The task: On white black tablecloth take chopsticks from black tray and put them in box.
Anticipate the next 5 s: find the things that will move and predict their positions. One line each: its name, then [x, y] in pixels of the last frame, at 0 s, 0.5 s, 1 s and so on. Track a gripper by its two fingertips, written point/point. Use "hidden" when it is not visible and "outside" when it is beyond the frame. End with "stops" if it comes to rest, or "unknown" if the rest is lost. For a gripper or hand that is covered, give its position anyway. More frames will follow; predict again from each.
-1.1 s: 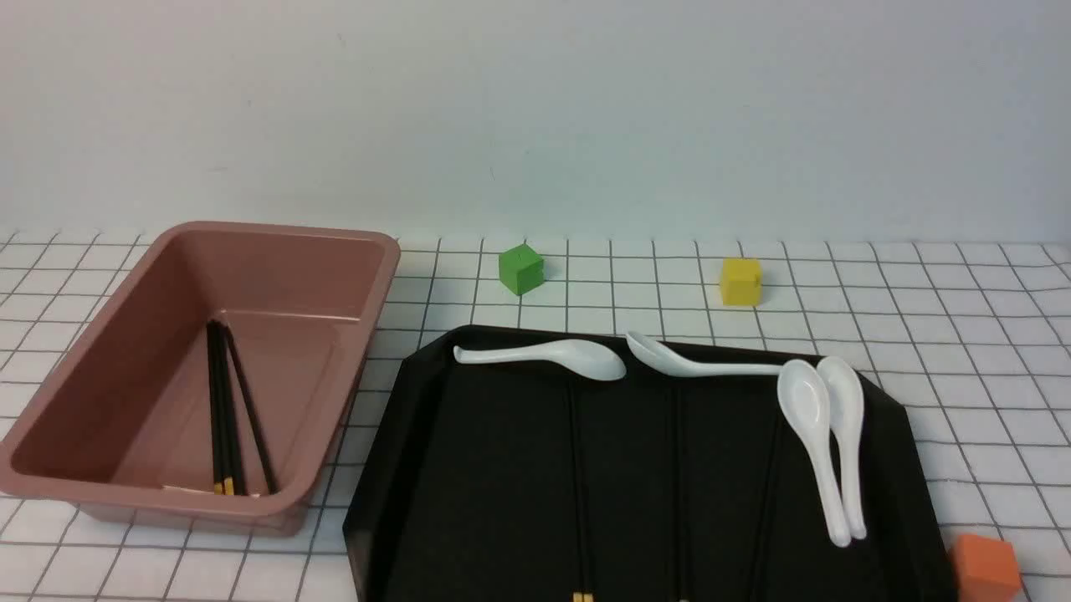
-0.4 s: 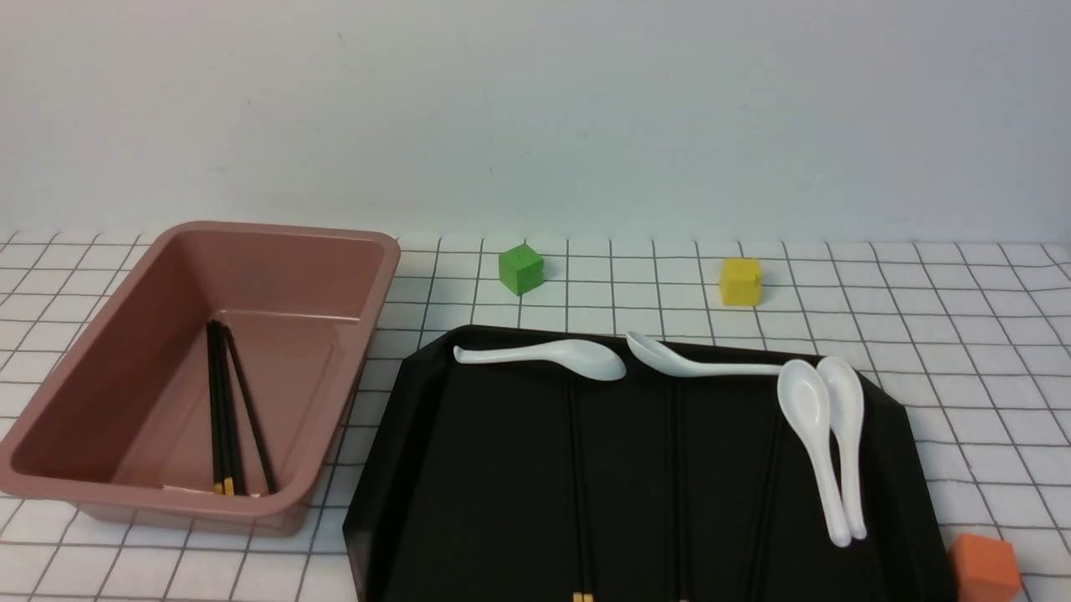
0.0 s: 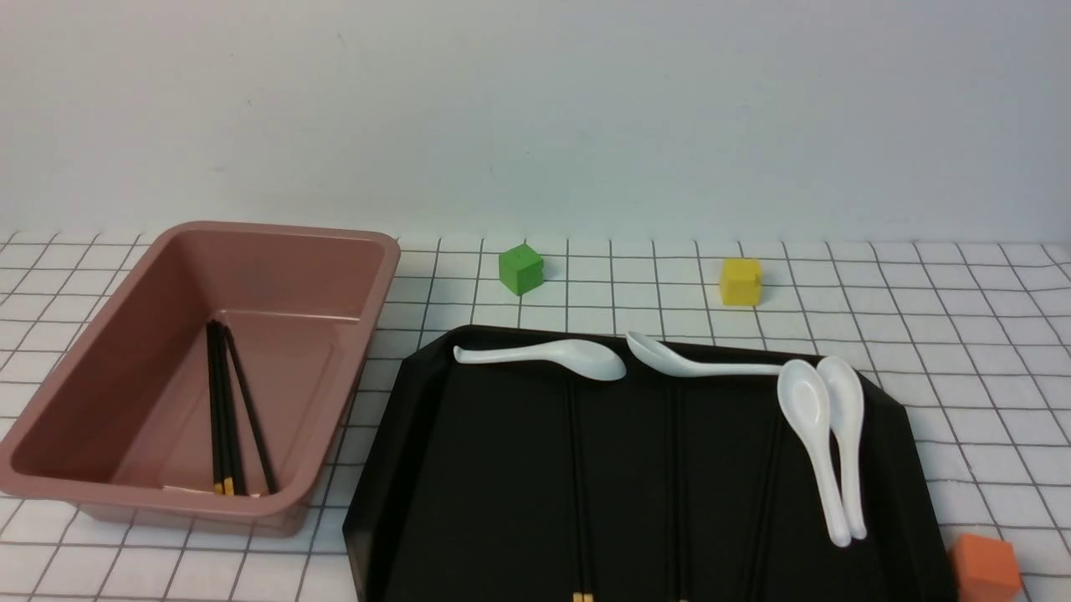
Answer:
black chopstick with gold band: [576, 495] [576, 495] [576, 495] [576, 495] [576, 495] [576, 495] [577, 495] [537, 472] [317, 359] [236, 406] [256, 403]
black chopstick with gold band: [584, 495] [584, 495] [584, 495] [584, 495] [584, 495] [584, 495] [585, 495] [545, 472] [327, 359] [273, 403] [279, 398]
robot's left gripper: outside outside outside/[104, 599] outside [433, 599]/[443, 597] [555, 543]/[605, 533] [561, 561]/[604, 555] [598, 530]/[617, 528] [230, 281]/[253, 280] [232, 384]/[275, 382] [125, 287]/[125, 287]

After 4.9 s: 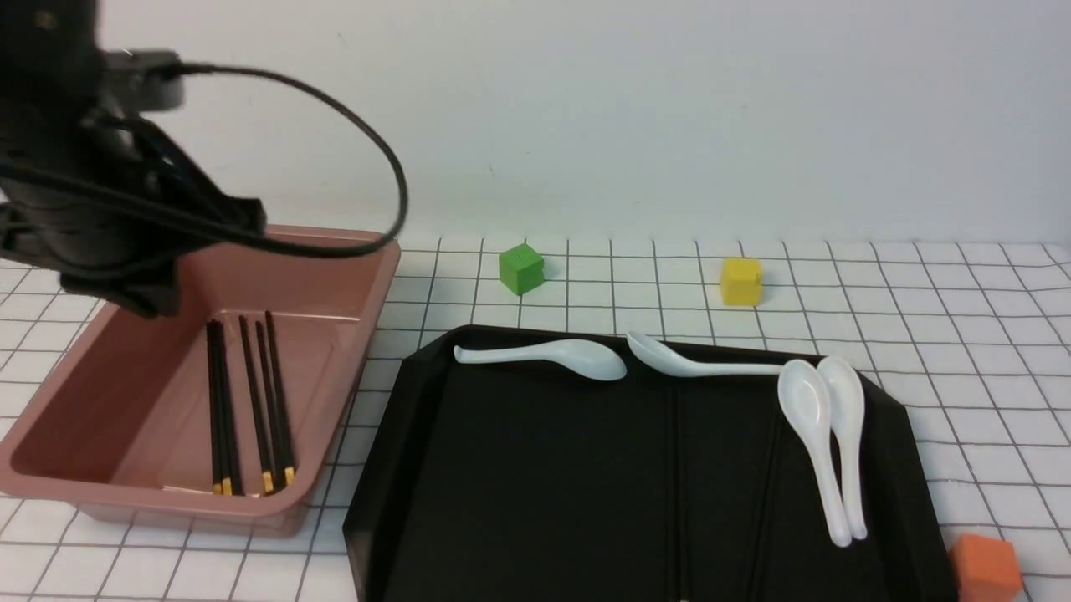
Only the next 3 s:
robot's left gripper: [155, 306]/[168, 305] [49, 398]/[49, 398] [17, 408]/[17, 408] [20, 442]/[20, 442] outside outside outside

